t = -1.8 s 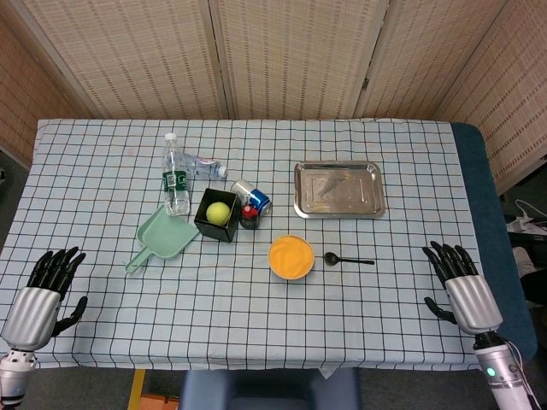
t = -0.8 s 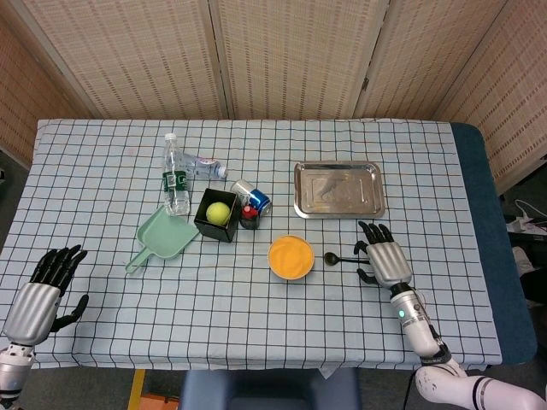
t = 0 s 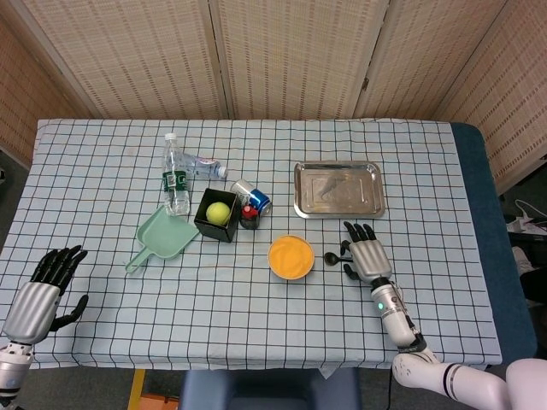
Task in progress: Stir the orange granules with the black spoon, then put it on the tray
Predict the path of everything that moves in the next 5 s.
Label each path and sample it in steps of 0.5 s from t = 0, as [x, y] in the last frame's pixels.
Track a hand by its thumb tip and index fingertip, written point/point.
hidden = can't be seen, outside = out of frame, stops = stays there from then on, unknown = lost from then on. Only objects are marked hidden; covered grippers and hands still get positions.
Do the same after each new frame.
black spoon: [347, 260] [347, 260] [347, 262] [348, 262] [348, 262] [352, 250] [334, 239] [311, 236] [302, 244] [302, 253] [304, 256]
right robot hand: [345, 265]/[342, 255] [343, 266]/[340, 259] [343, 264]/[342, 260] [344, 265]/[342, 261] [344, 264]/[342, 260] [347, 253]/[346, 248] [329, 242]/[328, 237] [307, 239]/[305, 234] [299, 246]/[297, 242] [299, 255]/[296, 250] [306, 258]/[303, 253]

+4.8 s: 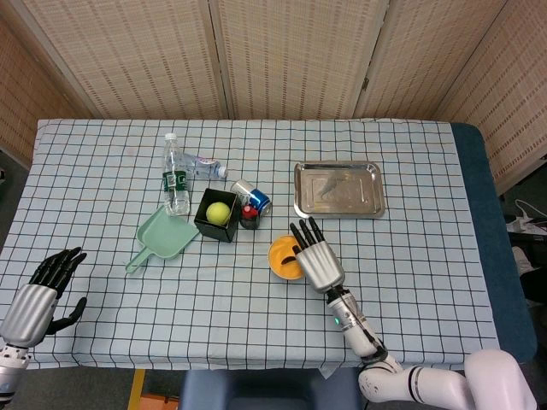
right robot hand: [302, 258]/[299, 254] [312, 258]/[309, 252] [333, 257]/[331, 250] [335, 260]/[333, 252] [331, 259]/[328, 254] [329, 258]/[326, 254] [328, 259]/[326, 255] [330, 261]/[327, 257] [329, 257]/[327, 252] [337, 251]/[335, 246] [334, 254]/[332, 249]

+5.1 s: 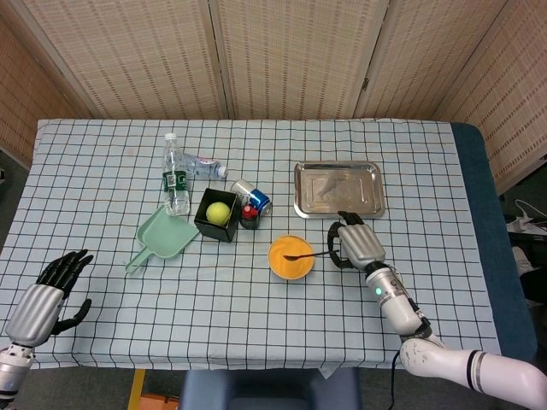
black spoon: [309, 255] [310, 263] [308, 265] [309, 262] [309, 249] [306, 256] [303, 264] [303, 253] [303, 245] [303, 241] [304, 251]
right robot hand: [332, 255]/[331, 249] [334, 261]/[332, 257] [330, 263]/[329, 258] [332, 258]/[330, 254] [332, 246]/[330, 241] [329, 252]/[327, 248] [326, 259]/[324, 255] [326, 249]/[324, 244] [325, 242]/[323, 237] [325, 241]/[322, 236] [326, 250]/[324, 245]

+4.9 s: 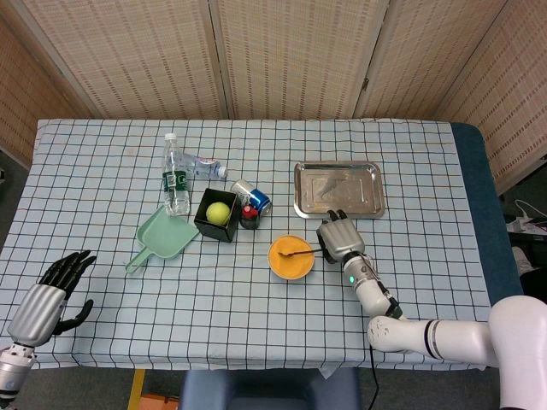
right robot hand: [326, 252]/[323, 247] [329, 243]/[327, 238] [331, 242]/[329, 238] [328, 249]/[326, 244] [326, 254]/[323, 249] [327, 257]/[324, 252] [325, 257]/[323, 252] [322, 248]/[320, 243] [324, 240]/[321, 235] [327, 250]/[325, 245] [331, 255]/[328, 250]

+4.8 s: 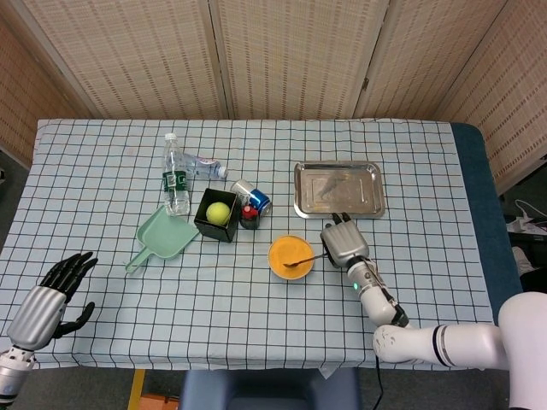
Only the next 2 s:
black spoon: [307, 260] [313, 250] [326, 217] [329, 200] [324, 197]
right robot hand: [329, 255]/[327, 251] [335, 249]/[333, 243] [348, 219]/[346, 214] [352, 202]/[351, 196] [353, 199]/[352, 175]

